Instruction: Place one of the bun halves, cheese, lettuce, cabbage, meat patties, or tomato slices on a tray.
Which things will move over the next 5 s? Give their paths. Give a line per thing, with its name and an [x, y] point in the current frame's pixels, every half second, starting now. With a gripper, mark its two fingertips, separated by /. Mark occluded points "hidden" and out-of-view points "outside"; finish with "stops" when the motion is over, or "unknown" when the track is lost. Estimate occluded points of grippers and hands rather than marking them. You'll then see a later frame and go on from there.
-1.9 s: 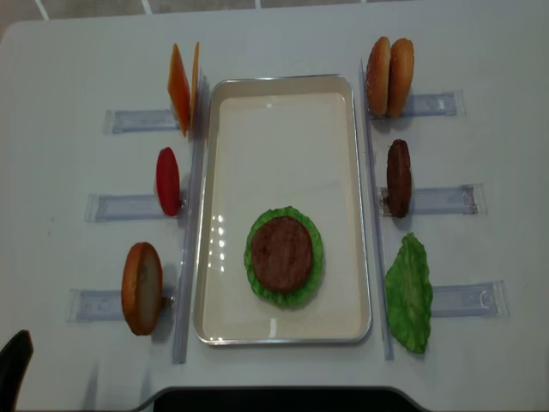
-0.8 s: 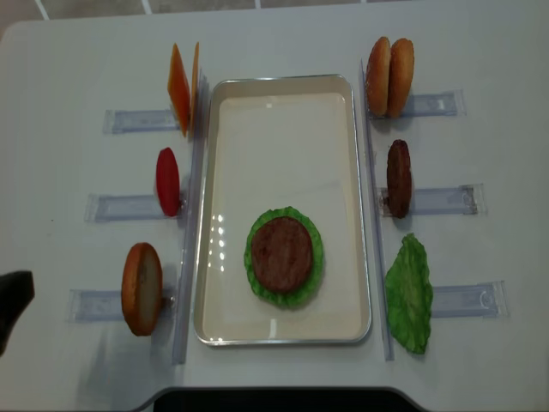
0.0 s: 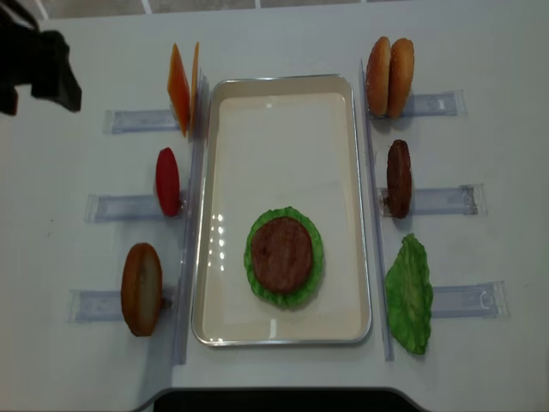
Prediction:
orange cheese slice: [194, 89] [194, 89] [194, 89] [194, 89] [194, 89] [194, 89] [194, 89] [194, 89] [194, 89] [192, 90] [209, 98]
robot's left gripper: [3, 103]/[71, 97] [48, 38]/[109, 31] [78, 36]/[133, 29] [80, 32]/[134, 25] [111, 38]/[166, 27] [176, 51]/[232, 43] [182, 72]/[237, 64] [190, 78]/[242, 71] [190, 78]/[234, 73] [203, 79]/[205, 79] [224, 44]/[226, 44]

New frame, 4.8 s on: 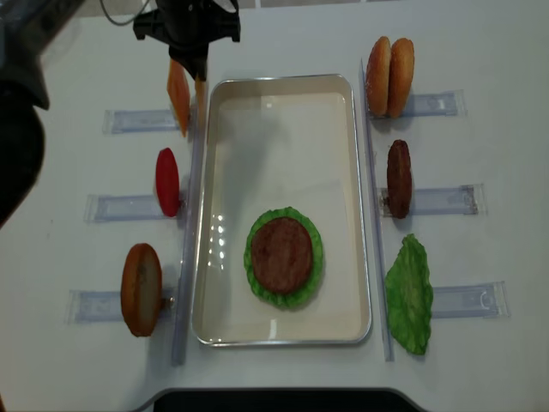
orange cheese slice: [201, 85] [226, 126] [252, 166] [278, 207] [277, 215] [281, 227] [283, 238] [282, 244] [278, 246] [276, 249] [275, 251]
robot's left gripper: [214, 68]/[216, 68] [217, 100]/[220, 100] [241, 165]/[243, 164] [277, 202]/[279, 201] [281, 213]/[283, 212] [284, 215]/[286, 214] [288, 229]/[290, 228] [286, 232]/[288, 232] [272, 236]/[279, 233] [242, 243]/[284, 232] [218, 214]/[265, 209]

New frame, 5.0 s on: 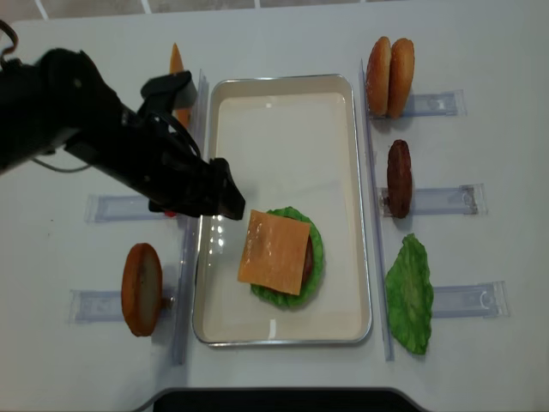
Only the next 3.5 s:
robot's left gripper: [214, 207]/[261, 203] [84, 169]/[141, 172] [8, 184]/[73, 185] outside/[65, 282] outside/[60, 296] outside/[32, 280] outside/[18, 283] outside/[17, 282]

